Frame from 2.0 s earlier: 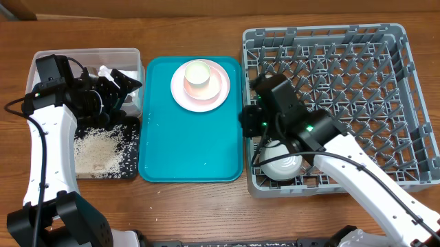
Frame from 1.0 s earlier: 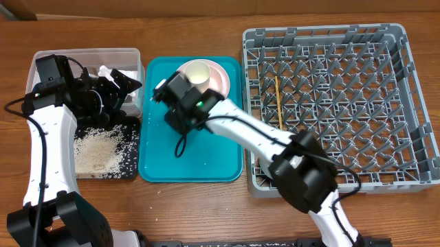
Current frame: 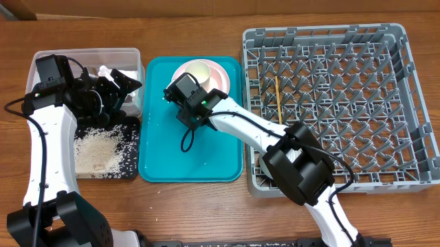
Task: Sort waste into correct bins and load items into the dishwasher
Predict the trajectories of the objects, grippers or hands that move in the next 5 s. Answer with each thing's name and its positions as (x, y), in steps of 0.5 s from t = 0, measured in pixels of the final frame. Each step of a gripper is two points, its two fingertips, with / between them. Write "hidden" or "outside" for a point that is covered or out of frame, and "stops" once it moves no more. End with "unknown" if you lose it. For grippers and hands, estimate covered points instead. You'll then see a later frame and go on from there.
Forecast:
white cup: (198, 74) (198, 75) (198, 86) (198, 98) hidden hidden hidden hidden hidden hidden hidden
small pink bowl: (202, 83) (202, 84) (203, 94) (205, 112) (208, 123) hidden (210, 126) (210, 126) (210, 126) (210, 126) hidden
pink plate: (200, 85) (200, 86) (200, 97) (202, 118) (204, 131) stops
robot's right gripper: (189, 112)/(193, 106) (192, 114)/(194, 111) (194, 126)/(197, 122) (195, 153)/(199, 148) (193, 163)/(198, 157) (184, 150)/(189, 144) (179, 121)/(185, 114) (186, 114)/(191, 110) (190, 120)/(195, 116) (196, 121)/(201, 117) (198, 122)/(203, 118)

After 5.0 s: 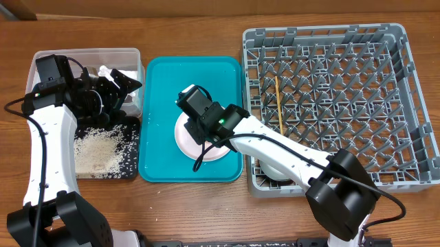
white cup: hidden hidden hidden hidden hidden hidden hidden hidden hidden (252, 23) (249, 47)
robot's left gripper: (126, 112)/(140, 84) (126, 112)/(140, 84) (126, 112)/(140, 84) (126, 112)/(140, 84) (126, 112)/(140, 84) (126, 112)/(140, 84) (119, 115)/(135, 87) (107, 119)/(126, 92) stops
robot's right gripper: (198, 122)/(203, 118) (202, 123)/(204, 122) (203, 125)/(205, 123) (203, 125)/(206, 123) (204, 126)/(207, 124) (205, 126)/(207, 124) (205, 126)/(206, 125) (207, 126)/(207, 126) (192, 101)/(192, 100) (259, 20)/(259, 20) (259, 46)/(259, 46)

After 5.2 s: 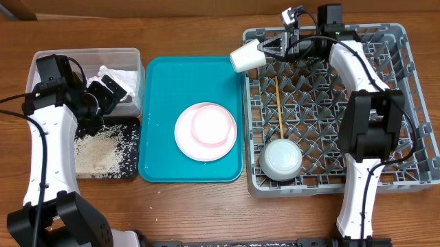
white cup: (248, 56) (247, 58) (248, 59) (250, 60) (255, 62) (261, 63) (262, 64) hidden hidden hidden hidden
robot's right gripper: (258, 49)/(258, 49) (258, 51)/(258, 52) (260, 57)/(260, 57) (264, 57)/(264, 57) (268, 71)/(268, 71) (278, 65)/(278, 65) (259, 82)/(266, 81) (247, 97)/(256, 97) (247, 105)/(251, 105) (247, 108)/(251, 108) (235, 94)/(241, 94)

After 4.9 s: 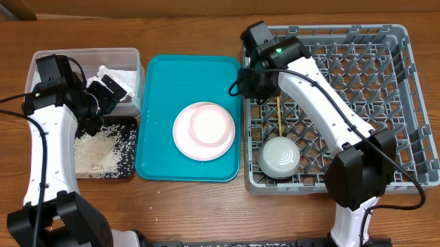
small pink bowl: (210, 126) (210, 126) (210, 126) (210, 126) (210, 126) (210, 126) (210, 126) (229, 110) (249, 94) (259, 88) (263, 92)
robot's right gripper: (245, 94)/(251, 94) (180, 123)/(187, 119) (172, 131)/(177, 128) (187, 130)/(195, 126) (189, 133)/(197, 128) (194, 137)/(199, 133) (198, 136)/(198, 136) (196, 103)/(196, 103) (248, 71)/(249, 71) (266, 80)/(266, 80) (267, 91)/(267, 91)

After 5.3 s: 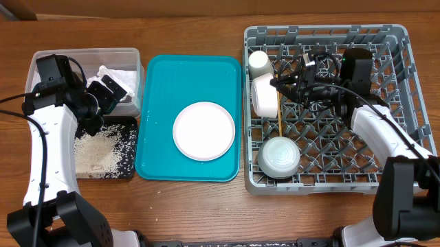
small pink bowl: (265, 95) (263, 98) (265, 98) (270, 106) stops
robot's right gripper: (271, 83)/(271, 83) (270, 84)/(270, 84) (277, 85)/(277, 86) (284, 82)/(284, 84) (286, 89)/(286, 91) (264, 89)/(267, 90) (243, 100)/(247, 99) (240, 92)/(246, 91) (238, 103)/(243, 101) (262, 101)/(267, 100) (284, 102)/(289, 102)

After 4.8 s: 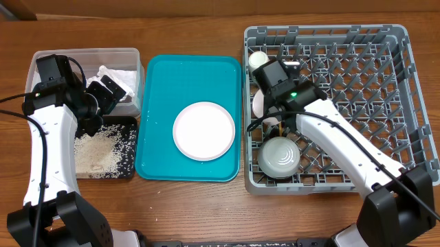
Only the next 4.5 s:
robot's right gripper: (283, 102)/(288, 102) (261, 95)/(266, 95) (263, 99)/(268, 99) (284, 100)/(289, 101) (270, 99)/(276, 99) (194, 110)/(207, 108) (183, 120)/(212, 114) (203, 120)/(205, 120) (194, 130)/(194, 130) (181, 144)/(181, 144)

